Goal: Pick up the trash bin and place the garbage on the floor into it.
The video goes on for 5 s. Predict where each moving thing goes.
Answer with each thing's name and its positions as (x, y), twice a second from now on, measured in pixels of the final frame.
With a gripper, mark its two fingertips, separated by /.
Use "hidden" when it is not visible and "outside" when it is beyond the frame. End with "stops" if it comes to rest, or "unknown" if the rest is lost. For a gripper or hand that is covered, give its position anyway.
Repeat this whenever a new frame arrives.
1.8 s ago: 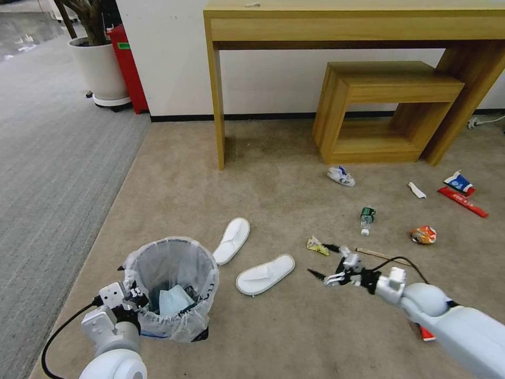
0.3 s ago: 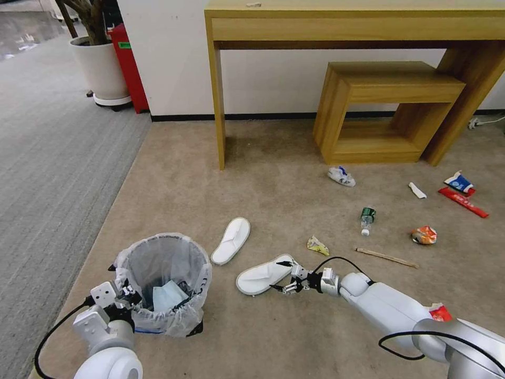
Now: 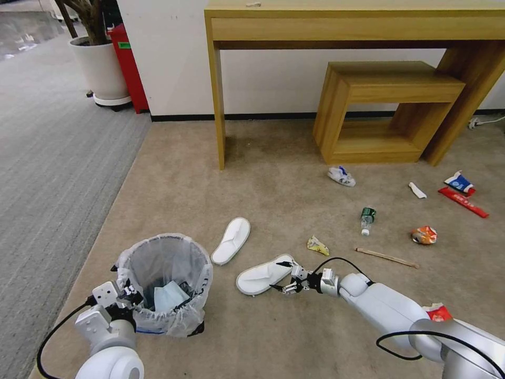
robot's right gripper: (278, 265)/(272, 286) (269, 266)/(263, 287) (264, 271)/(259, 290) (271, 275)/(266, 292) (274, 271)/(269, 287) (276, 265)/(269, 283) (272, 267)/(266, 284) (270, 266)/(266, 279) (268, 272)/(266, 277) stops

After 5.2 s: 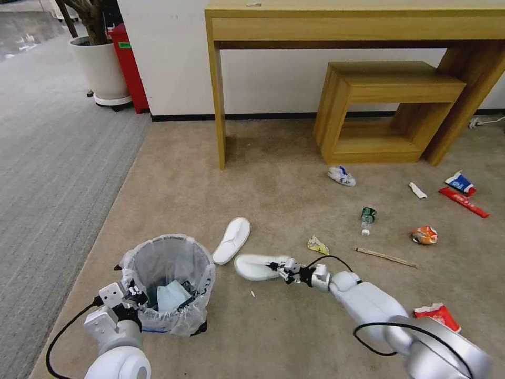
white slipper: (264, 267) (286, 243) (256, 210) (207, 201) (155, 233) (126, 247) (123, 260) (124, 275) (144, 294) (168, 303) (168, 303)
robot's right gripper: (266, 265)/(266, 265) (291, 244)/(291, 244) (266, 210)/(266, 210) (224, 203)/(224, 204) (178, 233)/(178, 233) (144, 249)/(144, 249) (146, 258)/(146, 259) (145, 272)/(145, 272) (152, 267)/(141, 288) (175, 230)/(153, 261) (250, 192)/(226, 205)

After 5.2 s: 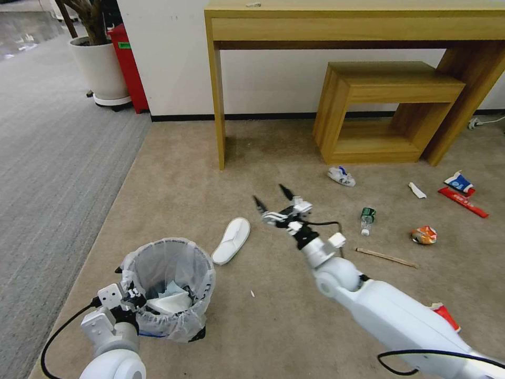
trash bin with plastic liner: (167, 289) (166, 286) (164, 283) (153, 277) (148, 274) (140, 269) (132, 266) stops
white slipper: (168, 303) (167, 300) (165, 297) (155, 291) (150, 287) (143, 283) (135, 280) (130, 278) (131, 277) stops
white slipper: (231, 241) (231, 241) (231, 244) (230, 261) (230, 266) (230, 267) (230, 267) (230, 267) (229, 271) (229, 274) (229, 277)
robot's left gripper: (132, 284)/(133, 284) (128, 279)/(129, 279) (130, 278)/(131, 277) (118, 272)/(119, 272) (112, 269)/(114, 268) (103, 266)/(104, 265) (91, 261)/(92, 260) (87, 260)/(88, 260) (87, 260)/(88, 260) stops
robot's right gripper: (277, 187)/(252, 199) (319, 189)/(293, 199) (331, 196)/(307, 206) (324, 197)/(301, 207) (325, 199)/(302, 209) (323, 200)/(301, 210) (322, 201)/(300, 211) (319, 204)/(300, 213) stops

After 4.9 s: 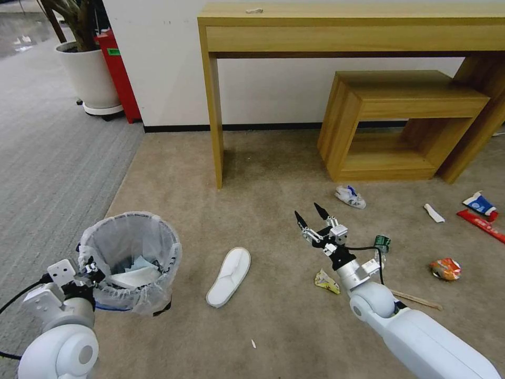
trash bin with plastic liner: (130, 263) (131, 265) (131, 267) (130, 269) (129, 270) (131, 269) (133, 270) (135, 270) (139, 271) (146, 268) (152, 266)
white slipper: (134, 276) (135, 279) (135, 281) (135, 283) (135, 285) (137, 284) (138, 284) (140, 284) (144, 285) (150, 282) (156, 280)
white slipper: (229, 277) (229, 277) (229, 277) (229, 277) (229, 277) (229, 277) (229, 277) (233, 273) (241, 250) (227, 201) (182, 176)
robot's left gripper: (91, 260)/(92, 259) (91, 260)/(92, 260) (93, 264)/(94, 263) (92, 268)/(93, 268) (91, 270)/(92, 269) (94, 268)/(96, 268) (96, 269)/(97, 269) (99, 269)/(100, 268) (103, 270)/(104, 269) (111, 265)/(112, 265) (115, 261)/(116, 261)
robot's right gripper: (316, 205)/(296, 214) (315, 206)/(295, 215) (296, 234)/(274, 235) (251, 254)/(229, 251) (245, 266)/(223, 263) (245, 270)/(225, 268) (240, 271)/(225, 270) (240, 268)/(239, 268) (245, 244)/(244, 244) (239, 189)/(239, 189) (188, 171)/(188, 171)

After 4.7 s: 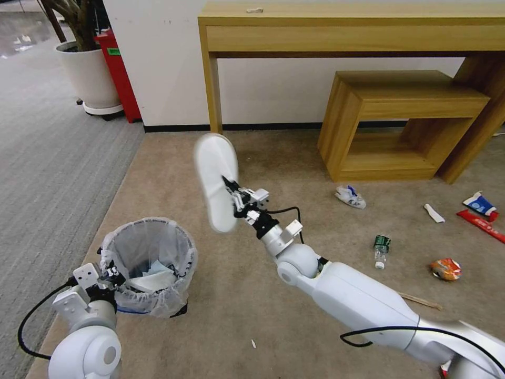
trash bin with plastic liner: (148, 267) (155, 265) (155, 265) (155, 265) (154, 264) (154, 263) (154, 262) (184, 275) (195, 265) (194, 263) (187, 265)
white slipper: (152, 281) (158, 279) (159, 277) (159, 276) (157, 276) (156, 276) (155, 276) (182, 288) (193, 276) (192, 275) (185, 278)
white slipper: (218, 182) (159, 173) (122, 187) (130, 206) (149, 238) (149, 239) (148, 240) (179, 251) (191, 241) (189, 240) (183, 244)
robot's left gripper: (112, 264)/(113, 263) (118, 259)/(119, 259) (117, 256)/(119, 256) (118, 254)/(119, 253) (117, 253)/(118, 252) (113, 251)/(115, 250) (114, 253)/(115, 252) (146, 263)/(147, 263) (160, 245)/(161, 245) (161, 245)/(162, 244) (153, 248)/(154, 248)
robot's right gripper: (224, 178)/(223, 178) (163, 175)/(163, 175) (135, 189)/(135, 189) (140, 206)/(140, 206) (147, 202)/(137, 218) (150, 192)/(135, 216) (164, 180)/(148, 202) (227, 175)/(209, 194) (272, 174)/(254, 190) (318, 179)/(291, 190) (349, 187)/(318, 196)

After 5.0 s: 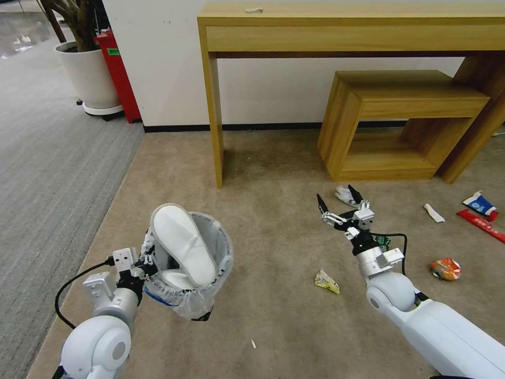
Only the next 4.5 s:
trash bin with plastic liner: (187, 265) (186, 269) (185, 271) (184, 272) (181, 271) (175, 268) (173, 266) stops
white slipper: (185, 278) (184, 281) (182, 283) (181, 284) (178, 283) (173, 280) stops
white slipper: (183, 244) (182, 247) (182, 249) (181, 250) (178, 249) (171, 246) (169, 244) stops
robot's left gripper: (153, 248)/(154, 248) (153, 250)/(154, 250) (151, 251)/(152, 251) (151, 252)/(152, 252) (150, 252)/(151, 252) (140, 249)/(141, 249) stops
robot's right gripper: (349, 187)/(318, 196) (356, 192)/(326, 200) (358, 194)/(329, 202) (359, 194)/(330, 203) (357, 196)/(327, 205) (355, 197)/(325, 205) (354, 199)/(324, 207) (353, 198)/(323, 208) (350, 198)/(320, 207) (352, 205)/(322, 213)

